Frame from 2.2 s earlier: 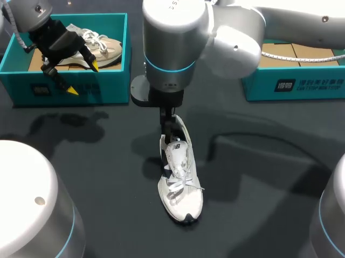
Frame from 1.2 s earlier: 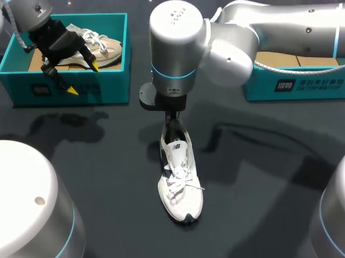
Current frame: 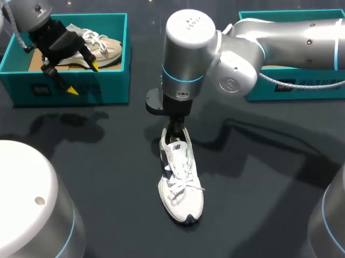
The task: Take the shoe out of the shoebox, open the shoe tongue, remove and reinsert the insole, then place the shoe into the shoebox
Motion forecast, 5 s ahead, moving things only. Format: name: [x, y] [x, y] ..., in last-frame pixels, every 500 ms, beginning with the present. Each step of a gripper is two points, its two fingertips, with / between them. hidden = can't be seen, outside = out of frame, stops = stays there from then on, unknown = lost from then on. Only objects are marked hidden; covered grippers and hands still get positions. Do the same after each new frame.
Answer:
white sneaker: [181, 171] [184, 165] [187, 156] [196, 143] [212, 122] [228, 101] [258, 62] [273, 40] [287, 25] [301, 13] [308, 9]
robot's right gripper: [173, 135]/[173, 126] [175, 128]/[175, 124] [184, 102]/[185, 98] [190, 98]/[190, 93] [220, 55]/[220, 50] [226, 47]/[226, 42] [248, 12]/[248, 8] outside outside outside outside

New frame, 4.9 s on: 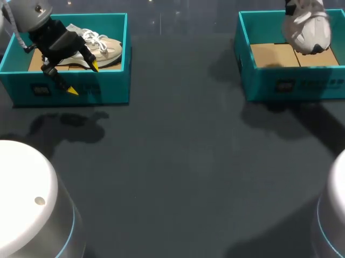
white sneaker: [306, 9] [315, 7] [324, 5] [324, 5] [311, 5] [300, 9] [298, 11] [297, 26] [298, 29] [299, 33] [300, 37]
robot's right gripper: outside outside outside outside outside outside outside [341, 6]/outside outside outside outside

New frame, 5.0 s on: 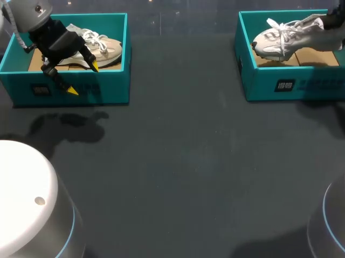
white sneaker: [300, 37] [302, 43] [303, 49] [305, 57] [301, 62] [298, 66] stops
robot's right gripper: outside outside outside outside [343, 61]/outside [339, 68]/[343, 67] [335, 71]/[340, 71] [335, 70]/[340, 70] [332, 68]/[343, 68] [327, 67]/outside [321, 59]/outside

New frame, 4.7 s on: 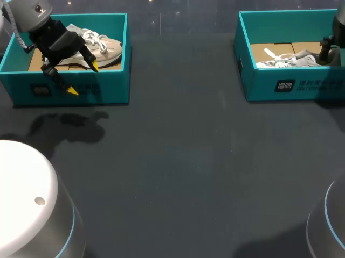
robot's left gripper: [95, 73]/[77, 94] [95, 73]/[77, 94] [95, 73]/[77, 94] [95, 73]/[77, 94] [86, 68]/[66, 87] [73, 50]/[46, 62] [66, 51]/[38, 56] [67, 44]/[39, 45] [63, 34]/[36, 34] [58, 29]/[32, 30] [55, 29]/[30, 28]
robot's right gripper: [324, 65]/outside [321, 53]/outside [324, 45]/outside stops

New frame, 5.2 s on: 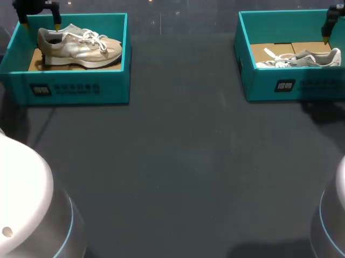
beige sneaker: [80, 48] [80, 48] [80, 48] [80, 48] [80, 48] [77, 41] [70, 22] [67, 5] [72, 1] [95, 23] [118, 55]
robot's left gripper: [55, 30]/[30, 30] [53, 36]/[32, 34] [50, 41]/[32, 39] [51, 45]/[33, 43] [45, 46]/[37, 45] [41, 45]/[37, 45] [32, 28]/[28, 28] [27, 9]/[22, 9] outside [38, 13]/[33, 13] [63, 49]/[57, 48]

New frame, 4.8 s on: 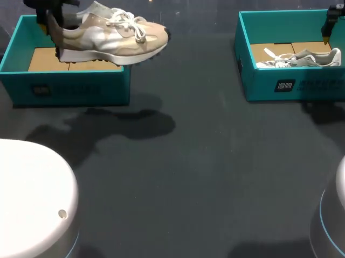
beige sneaker: [108, 37] [133, 81] [154, 113] [164, 123] [180, 129] [196, 140] [209, 152] [209, 159] [208, 162] stops
robot's left gripper: [54, 36]/[48, 35] [74, 71]/[69, 70] [92, 98]/[87, 96] [103, 107]/[98, 105] [112, 116]/[107, 114] [142, 130]/[137, 129] [159, 142]/[154, 141] [157, 148]/[153, 147] [157, 152]/[153, 150] [162, 155]/[151, 152] [175, 148]/[147, 143]

